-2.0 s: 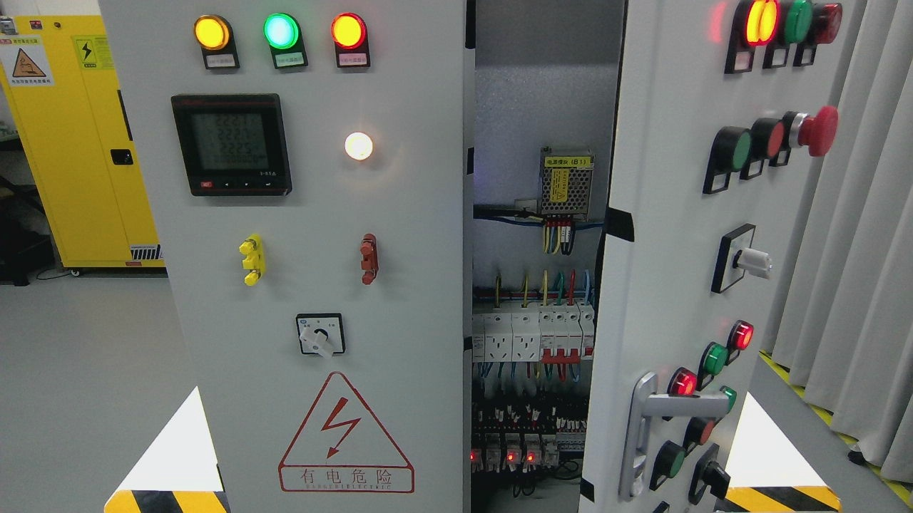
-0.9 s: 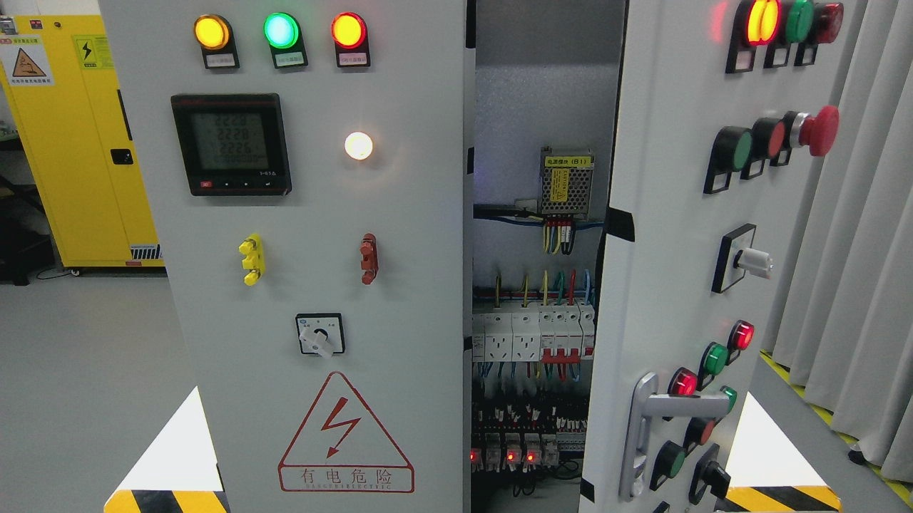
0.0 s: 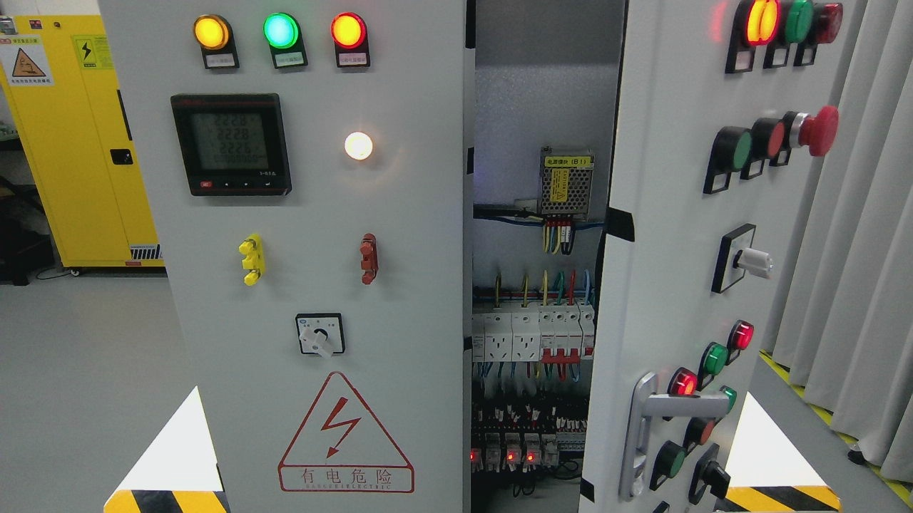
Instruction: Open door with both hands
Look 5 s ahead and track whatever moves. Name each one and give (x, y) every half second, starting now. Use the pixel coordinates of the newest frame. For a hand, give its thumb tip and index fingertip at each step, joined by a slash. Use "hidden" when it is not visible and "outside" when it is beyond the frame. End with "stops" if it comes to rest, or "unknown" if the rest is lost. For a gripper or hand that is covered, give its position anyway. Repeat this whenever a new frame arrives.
grey cabinet door with push buttons and handle: (702, 248) (702, 248) (702, 248) (702, 248) (702, 248) (702, 248) (702, 248) (734, 248) (771, 250) (820, 257) (829, 260)
left robot hand: outside outside outside outside (255, 322)/(395, 338) (331, 236)/(475, 260) (450, 213)/(581, 258) (525, 193)/(654, 249) (597, 179)/(725, 244) (655, 187)/(791, 252) (710, 186)/(843, 249)

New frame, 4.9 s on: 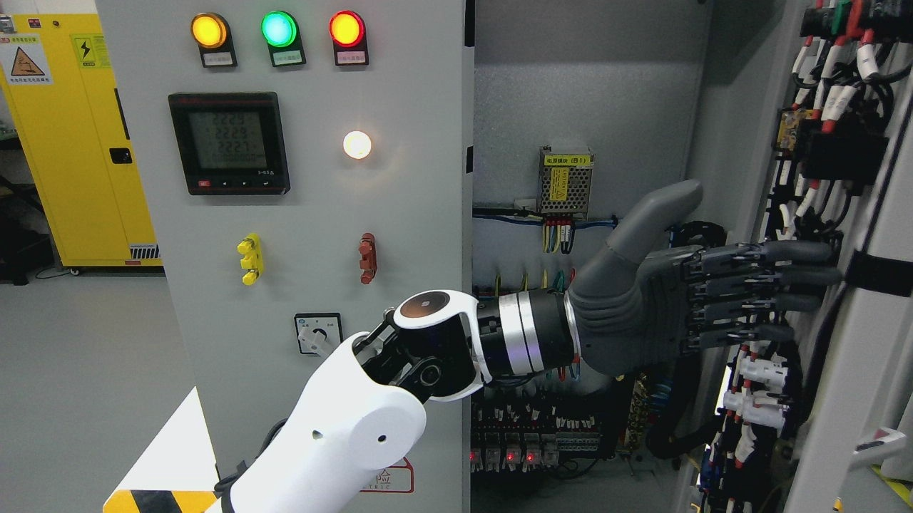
grey cabinet door with push buttons and handle: (827, 259) (834, 264) (837, 267) (840, 271) stops
left robot hand: (698, 187)/(830, 251) (763, 189)/(881, 250) (828, 201)/(908, 259) (879, 224)/(912, 282) (900, 227)/(912, 288) (912, 231)/(912, 294) (912, 234)/(912, 298) (896, 220)/(912, 286) (796, 245)/(880, 299) (609, 387)/(705, 407) outside

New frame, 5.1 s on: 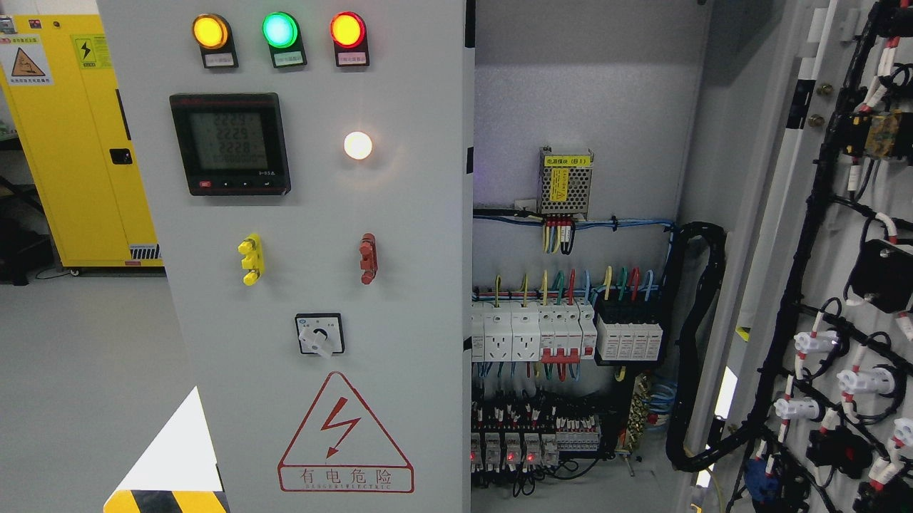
robot's right hand: outside outside outside outside outside outside outside outside outside outside (566, 495)

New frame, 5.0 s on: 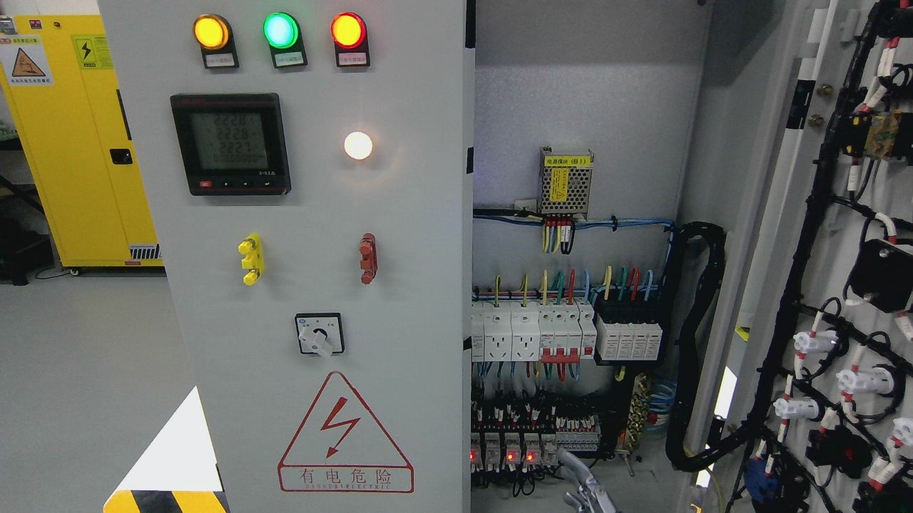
right robot hand: (575, 512)/(559, 453) (561, 406)/(548, 355) (546, 331)/(538, 294) (538, 294)/(524, 264) (522, 279)/(507, 257) (522, 262)/(497, 246) (522, 252)/(489, 241) (522, 247)/(482, 238) (522, 242)/(475, 236) stops

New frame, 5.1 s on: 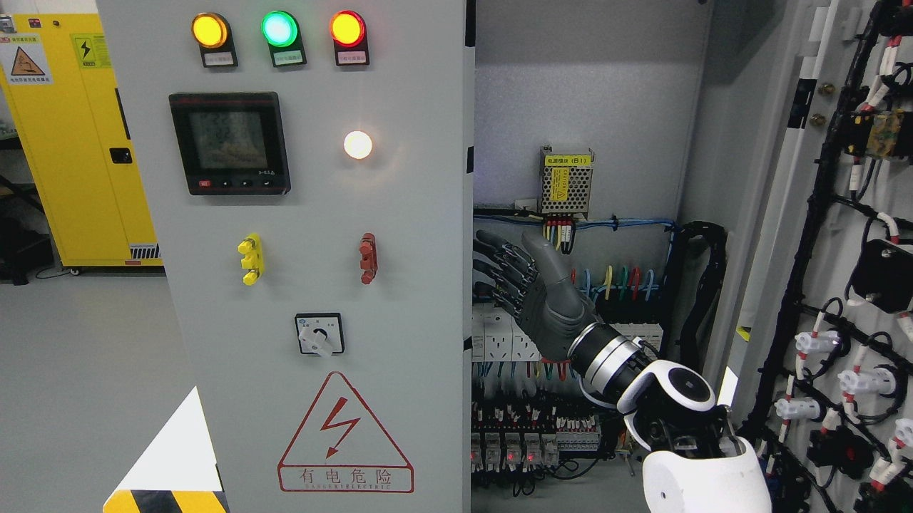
grey cabinet door with meter and warning sign: (312, 245) (312, 245) (312, 245) (312, 245) (312, 245) (310, 245) (282, 246) (178, 258) (83, 275) stops
right robot hand: (529, 235)/(478, 232) (534, 227)/(481, 228) (528, 221)/(468, 225) (514, 224)/(454, 231) (506, 225)/(446, 232) (501, 224)/(441, 231) (506, 224)/(442, 229) (507, 237)/(438, 241) (495, 271)/(417, 273) (461, 326)/(379, 328) (411, 406)/(325, 408)

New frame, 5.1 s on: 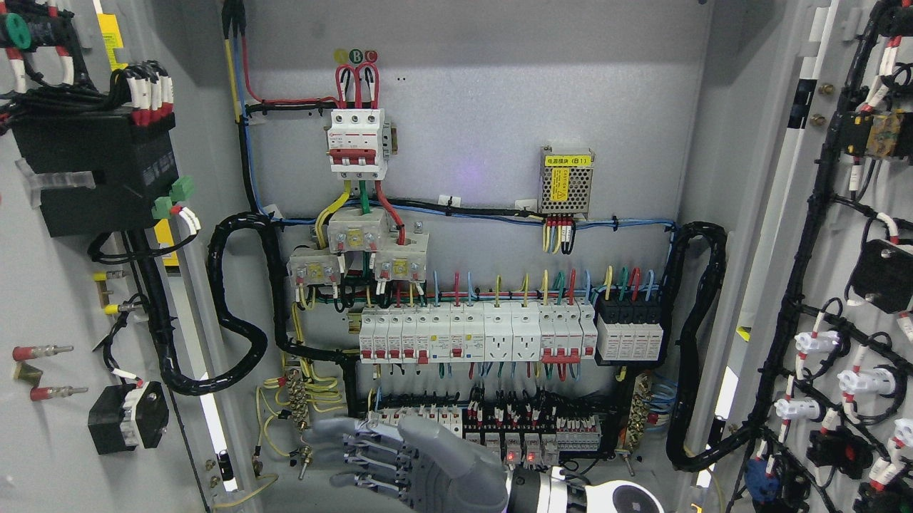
right robot hand: (401, 423)/(314, 425) (349, 482)/(254, 493) outside outside outside outside outside outside outside outside outside

